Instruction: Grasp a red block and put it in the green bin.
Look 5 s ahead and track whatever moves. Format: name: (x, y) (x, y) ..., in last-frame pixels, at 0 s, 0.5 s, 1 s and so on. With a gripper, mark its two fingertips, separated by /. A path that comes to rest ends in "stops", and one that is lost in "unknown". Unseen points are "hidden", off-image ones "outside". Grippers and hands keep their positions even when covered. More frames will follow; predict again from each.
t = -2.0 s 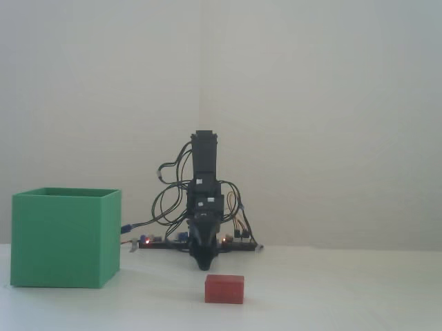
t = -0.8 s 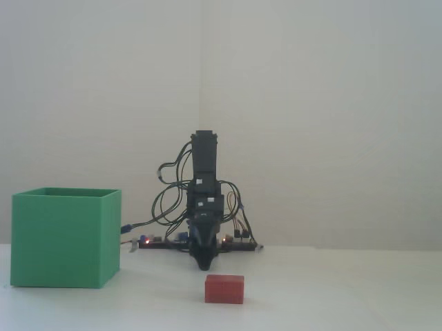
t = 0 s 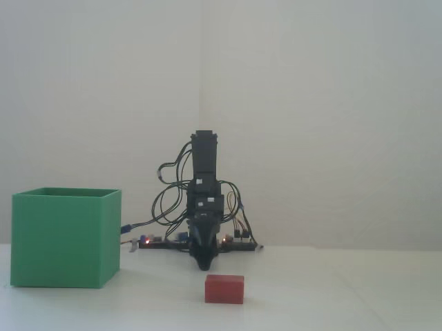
black robot gripper: (205, 247)/(204, 268) (205, 247)/(204, 268) (199, 249)/(200, 265) (213, 200)/(212, 215) (207, 205)/(208, 218) (190, 200)/(189, 211) (201, 225)/(198, 230) (220, 237)/(215, 239) (224, 247)/(220, 247) (228, 257)/(224, 255) (227, 267)/(225, 264)

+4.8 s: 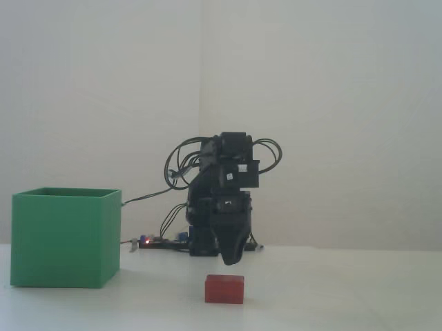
red block: (224, 289) (224, 289) (224, 289) (224, 289) (201, 183) (143, 148) (89, 145) (68, 155) hidden hidden hidden
black robot gripper: (231, 263)/(227, 260) (222, 272)/(221, 270) (229, 283)/(226, 279) (230, 292)/(227, 288) (205, 176)/(203, 185) (142, 139)/(153, 153) (83, 135)/(105, 152) (55, 142)/(79, 162) (58, 129)/(81, 157) (122, 100)/(138, 132) (180, 69)/(190, 103)

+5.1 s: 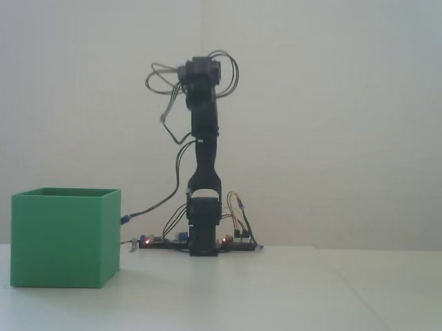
black robot gripper: (182, 72)/(193, 105) (190, 145)/(198, 169) (192, 210)/(201, 225) (193, 249)/(203, 261) (194, 251)/(202, 268) (194, 251)/(202, 268) (196, 249)/(203, 268) (199, 246)/(203, 268) stops

